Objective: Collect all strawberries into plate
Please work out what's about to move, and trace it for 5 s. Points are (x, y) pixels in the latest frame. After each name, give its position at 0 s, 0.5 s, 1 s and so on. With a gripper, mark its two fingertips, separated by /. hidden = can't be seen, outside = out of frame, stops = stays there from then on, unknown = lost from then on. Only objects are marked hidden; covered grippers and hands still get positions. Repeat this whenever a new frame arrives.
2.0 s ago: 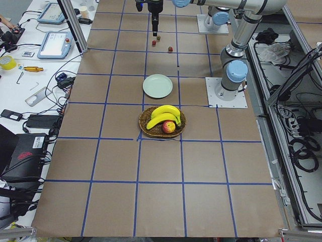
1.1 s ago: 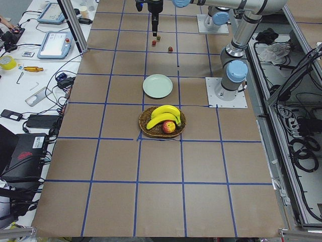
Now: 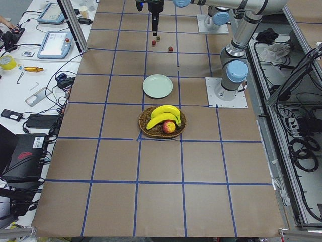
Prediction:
red strawberry: (154, 43) (154, 43) (154, 43) (154, 43) (154, 43) (154, 43) (154, 43) (154, 43) (154, 46) (155, 49) (156, 53)
right gripper: outside outside outside (157, 39)/(159, 37) (156, 41)/(159, 39) (155, 43)/(158, 41) (154, 44)/(157, 42) (154, 45)/(156, 43) (154, 48)/(156, 46) (155, 51)/(157, 49) (157, 54)/(159, 51)

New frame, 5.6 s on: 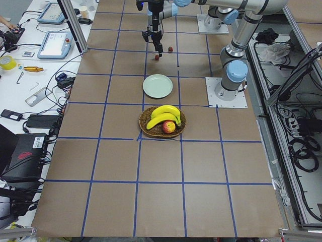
red strawberry with green top: hidden hidden (158, 38) (158, 38) (158, 38) (158, 38) (158, 37) (158, 37) (157, 41) (157, 50) (157, 60)
right gripper: (159, 56)/(162, 54) (154, 45)/(156, 42) (151, 37)/(153, 34) (153, 37)/(155, 35) (154, 38)/(157, 35) (156, 38)/(158, 36) (156, 39)/(158, 36) (157, 39)/(158, 37) (157, 43)/(158, 41) (157, 52)/(158, 49) (157, 60)/(158, 58)

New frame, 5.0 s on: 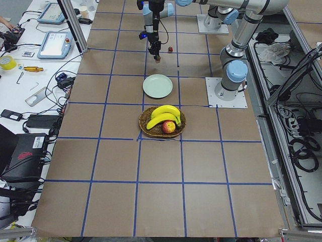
red strawberry with green top: (157, 60) (157, 63) (157, 65) stops
right gripper: (157, 60)/(158, 58) (157, 58)/(160, 54) (156, 55)/(162, 50) (158, 53)/(164, 47) (162, 52)/(166, 47) (166, 50)/(168, 47) (167, 50)/(169, 48) (168, 51)/(170, 49) (168, 51)/(170, 48) (166, 52)/(168, 50) (164, 54)/(165, 51)

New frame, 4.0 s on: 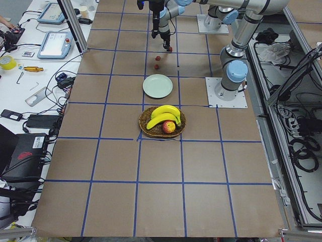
red strawberry: (170, 49) (168, 50) (166, 52) (164, 54) (163, 56) hidden hidden hidden hidden hidden hidden
left gripper: (154, 38)/(154, 36) (155, 39)/(155, 36) (155, 39)/(155, 36) (157, 44)/(157, 41) (158, 52)/(158, 48) (158, 59)/(157, 55) (157, 65)/(157, 62) (156, 70)/(156, 66) (156, 71)/(156, 67) (155, 68)/(154, 65) (155, 71)/(155, 69)
right gripper: (168, 51)/(170, 48) (166, 52)/(167, 50) (164, 54)/(165, 51) (161, 54)/(163, 51) (160, 48)/(161, 44) (158, 33)/(160, 30) (157, 17)/(158, 15) (156, 7)/(156, 5) outside outside outside

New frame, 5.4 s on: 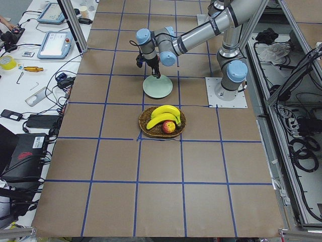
red strawberry: hidden hidden hidden hidden hidden hidden hidden hidden (157, 79) (157, 84) (157, 88)
red strawberry with green top: (157, 76) (155, 82) (153, 88) (152, 91) stops
left gripper: (158, 78)/(157, 76) (158, 75)/(157, 71) (158, 71)/(157, 67) (157, 67)/(157, 63) (157, 64)/(158, 60) (157, 63)/(159, 59) (158, 68)/(159, 65) (158, 75)/(159, 72) (158, 81)/(159, 78) (159, 73)/(160, 69) (160, 65)/(162, 61)

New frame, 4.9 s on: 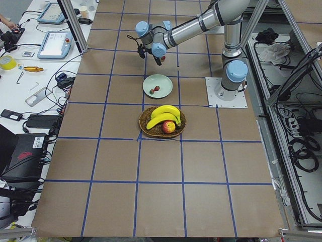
red strawberry: (163, 57) (163, 57) (163, 57) (163, 57) (163, 57) (161, 61) (158, 68) (154, 75) (150, 81) (148, 85) (148, 84)
left gripper: (159, 66)/(162, 62) (161, 63)/(163, 59) (162, 62)/(163, 58) (162, 61)/(163, 57) (162, 60)/(163, 57) (161, 63)/(161, 61) (158, 71)/(158, 68) (155, 75)/(156, 72) (153, 73)/(153, 69) (150, 64)/(150, 61) (147, 46)/(148, 43)

